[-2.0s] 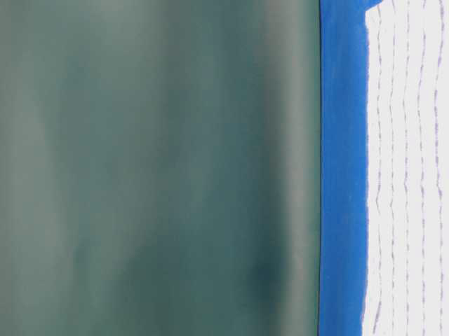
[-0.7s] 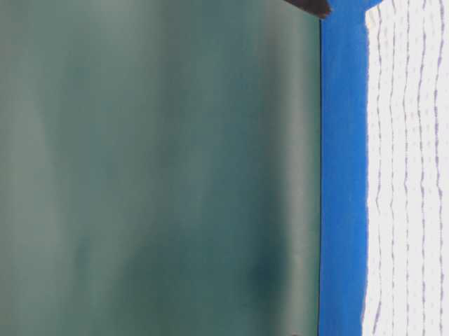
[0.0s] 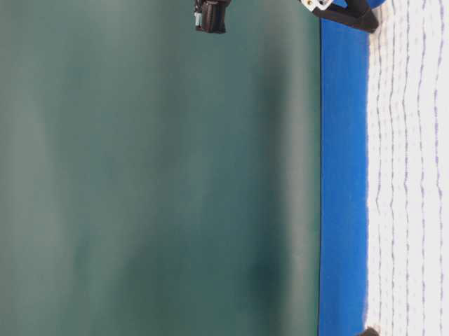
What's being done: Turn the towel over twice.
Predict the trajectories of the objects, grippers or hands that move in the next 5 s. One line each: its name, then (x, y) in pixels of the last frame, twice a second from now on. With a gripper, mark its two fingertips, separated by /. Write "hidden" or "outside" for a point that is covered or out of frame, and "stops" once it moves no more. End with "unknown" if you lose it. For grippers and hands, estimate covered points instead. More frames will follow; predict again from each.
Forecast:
white towel with blue stripes: (414, 170) (414, 170) (366, 170) (247, 162) (289, 162) (331, 162) (383, 168) (410, 172) stops
left gripper: (375, 331)/(371, 328) (370, 331)/(366, 328) (257, 311)/(254, 308) (126, 306)/(120, 304) outside outside outside outside outside outside outside
right gripper: (373, 32)/(377, 26) (370, 29)/(374, 24) (271, 29)/(275, 24) (140, 13)/(144, 9) outside outside outside outside outside outside outside

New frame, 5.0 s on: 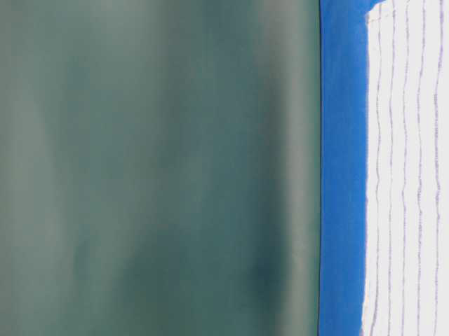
white towel with blue stripes: (412, 172) (412, 172) (412, 172) (412, 172) (412, 172) (412, 172) (412, 171) (362, 169) (312, 168) (283, 170) (269, 174)
left gripper: outside outside outside outside (355, 317)/(348, 312) (374, 313)/(368, 307) (371, 315)/(366, 311) (288, 299)/(283, 296) (206, 284)/(200, 282) (187, 289)/(181, 287) (183, 297)/(177, 295)
right gripper: outside outside outside (308, 18)/(313, 11) (353, 31)/(359, 25) (373, 34)/(377, 28) (372, 34)/(376, 29) (290, 31)/(294, 27) (208, 29)/(212, 24) (183, 24)/(187, 20) (175, 21)/(179, 16)

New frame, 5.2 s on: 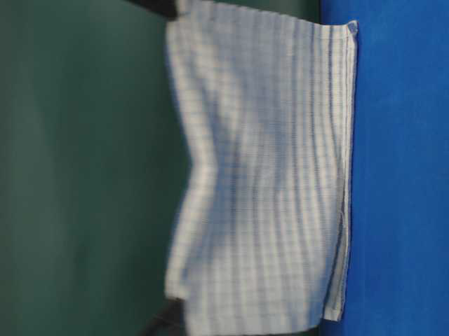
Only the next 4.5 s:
white towel with blue stripes: (264, 175) (366, 167) (413, 169) stops

